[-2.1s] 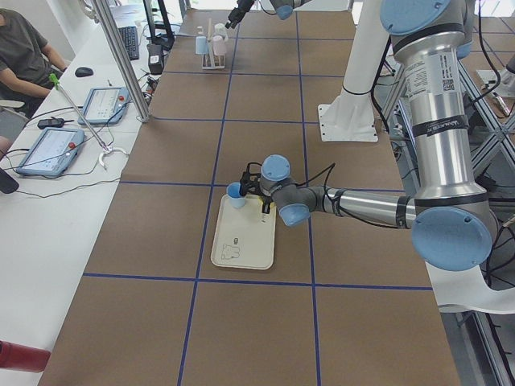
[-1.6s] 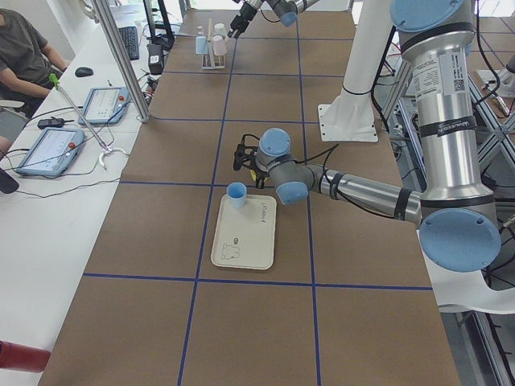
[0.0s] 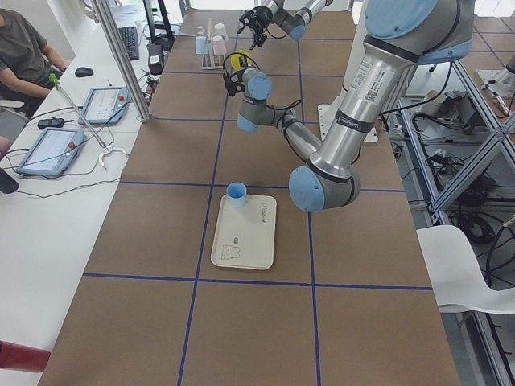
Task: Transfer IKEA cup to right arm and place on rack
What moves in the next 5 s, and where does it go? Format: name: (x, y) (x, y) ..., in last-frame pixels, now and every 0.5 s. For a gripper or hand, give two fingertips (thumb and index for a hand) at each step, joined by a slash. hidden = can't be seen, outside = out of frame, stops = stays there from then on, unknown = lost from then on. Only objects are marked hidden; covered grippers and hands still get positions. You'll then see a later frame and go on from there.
yellow cup: (239, 60) (239, 54) (240, 49) (242, 47) (245, 45) (247, 42) (247, 41) (248, 40) (248, 39) (234, 33) (221, 27)
hand on the left: (53, 91)/(56, 95) (53, 91)/(56, 95) (53, 91)/(56, 95) (53, 91)/(56, 95) (53, 91)/(56, 95) (53, 91)/(56, 95) (53, 91)/(56, 95) (53, 91)/(56, 95) (53, 91)/(56, 95) (50, 68)/(55, 75) (47, 46)/(54, 55)
robot's left gripper: (243, 69)/(243, 68) (243, 62)/(243, 62) (243, 58)/(243, 57) (247, 55)/(247, 54) (250, 52)/(250, 52) (251, 52)/(251, 52) (253, 52)/(253, 52) (254, 54)/(251, 46) (252, 60)/(247, 47) (248, 67)/(244, 54) (245, 71)/(241, 57)
robot's right gripper: (240, 35)/(251, 50) (241, 35)/(253, 50) (241, 34)/(254, 50) (241, 35)/(253, 51) (241, 35)/(254, 51) (241, 35)/(253, 51) (241, 38)/(250, 50) (241, 38)/(250, 49) (240, 34)/(249, 46) (234, 28)/(239, 38) (219, 23)/(223, 26)

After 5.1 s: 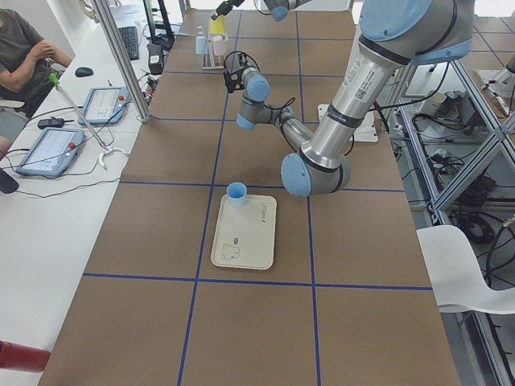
yellow cup: (217, 26) (210, 25) (202, 24) (195, 23) (196, 24) (199, 26) (200, 28) (201, 30) (201, 31) stops
hand on the left: (47, 40)/(54, 50) (47, 42)/(54, 50) (47, 43)/(54, 51) (47, 45)/(54, 51) (52, 57)/(58, 62) (58, 71)/(62, 75) (56, 82)/(60, 86) (53, 91)/(56, 95) stops
robot's right gripper: (213, 20)/(216, 20) (195, 11)/(199, 8) (192, 17)/(196, 13) (190, 20)/(194, 16) (192, 22)/(196, 17) (194, 23)/(198, 18) (195, 25)/(199, 20) (196, 27)/(200, 22) stops

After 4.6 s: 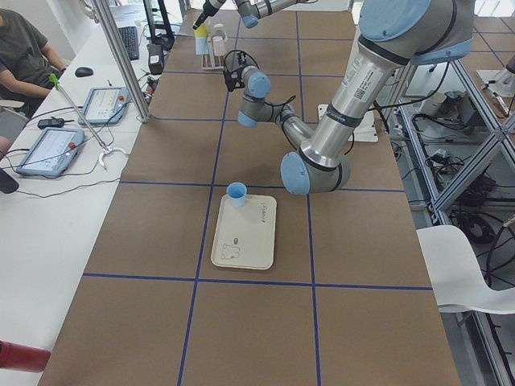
light blue cup: (237, 195) (237, 195) (237, 195) (237, 195) (237, 195) (237, 195) (237, 195) (237, 195) (237, 192) (237, 185) (237, 178)
robot's left gripper: (243, 71)/(239, 57) (243, 71)/(239, 57) (237, 72)/(234, 58) (230, 92)/(231, 77) (223, 125)/(227, 110) (221, 166)/(226, 153) (224, 193)/(229, 180) (226, 202)/(230, 191) (228, 203)/(231, 191) (233, 203)/(235, 194) (235, 197)/(235, 197)
robot's right gripper: (196, 29)/(200, 24) (195, 30)/(201, 23) (196, 28)/(201, 23) (207, 26)/(212, 24) (214, 26)/(220, 26) (216, 28)/(221, 27) (217, 28)/(222, 28) (217, 28)/(222, 28) (217, 28)/(222, 28) (219, 27)/(225, 28) (222, 27)/(227, 29)

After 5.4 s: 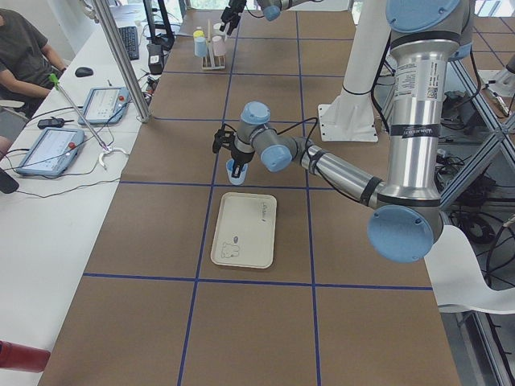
light blue cup: (237, 171) (234, 119) (233, 75) (235, 55) (237, 41) (237, 40) (238, 39) (238, 38) (238, 37) (236, 37) (233, 38)
robot's left gripper: (234, 178)/(234, 178) (232, 129)/(232, 128) (235, 83)/(235, 82) (238, 60)/(238, 59) (241, 49)/(241, 49) (242, 47)/(241, 47) (242, 47)/(242, 47) (242, 47)/(242, 46) (242, 46)/(242, 46) (242, 47)/(241, 46) (244, 54)/(239, 41)
robot's right gripper: (223, 32)/(229, 35) (224, 42)/(233, 49) (222, 38)/(235, 51) (221, 33)/(236, 48) (224, 32)/(239, 47) (226, 32)/(241, 47) (227, 32)/(242, 47) (228, 31)/(243, 46) (229, 31)/(243, 45) stops

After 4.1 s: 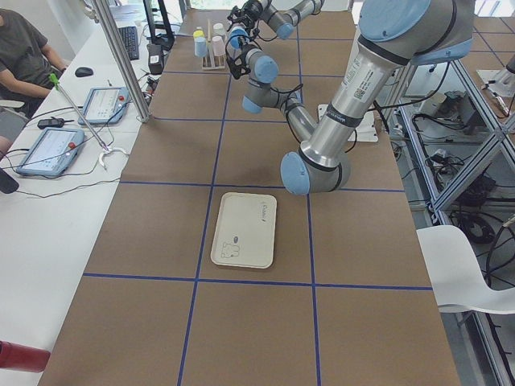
light blue cup: (238, 37) (235, 38) (233, 38) (228, 37) (212, 28) (201, 21) (196, 19) (191, 16) (193, 18) (195, 20) (198, 22)
robot's left gripper: (242, 46)/(242, 46) (242, 48)/(241, 45) (246, 58)/(238, 39) (243, 61)/(236, 40) (241, 66)/(233, 46) (240, 70)/(233, 49) (240, 73)/(233, 52) stops
robot's right gripper: (229, 31)/(243, 45) (231, 34)/(241, 44) (230, 34)/(240, 45) (221, 33)/(229, 43) (204, 25)/(209, 29) (194, 16)/(198, 13) (186, 10)/(189, 6) (186, 14)/(188, 9) (188, 17)/(190, 11) (190, 19)/(193, 13) (192, 21)/(195, 15)

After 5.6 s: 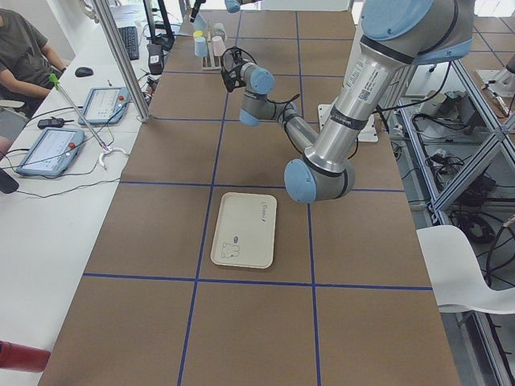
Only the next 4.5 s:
hand on the left: (53, 91)/(56, 95) (53, 91)/(56, 95) (53, 91)/(56, 95) (53, 91)/(56, 95) (53, 91)/(56, 95) (53, 91)/(56, 95) (53, 91)/(56, 95) (52, 82)/(53, 90) (50, 72)/(51, 86) (52, 73)/(56, 85)
robot's left gripper: (239, 74)/(233, 53) (239, 73)/(233, 53) (232, 89)/(230, 67) (218, 125)/(224, 104) (183, 183)/(200, 167) (169, 226)/(188, 208) (186, 234)/(204, 213) (187, 230)/(206, 209) (187, 225)/(206, 204) (194, 223)/(213, 203)
robot's right gripper: (194, 23)/(196, 17) (196, 25)/(199, 18) (195, 20)/(198, 13) (203, 2)/outside outside outside (238, 2)/outside (239, 4)/outside (239, 2)/outside (245, 4)/outside

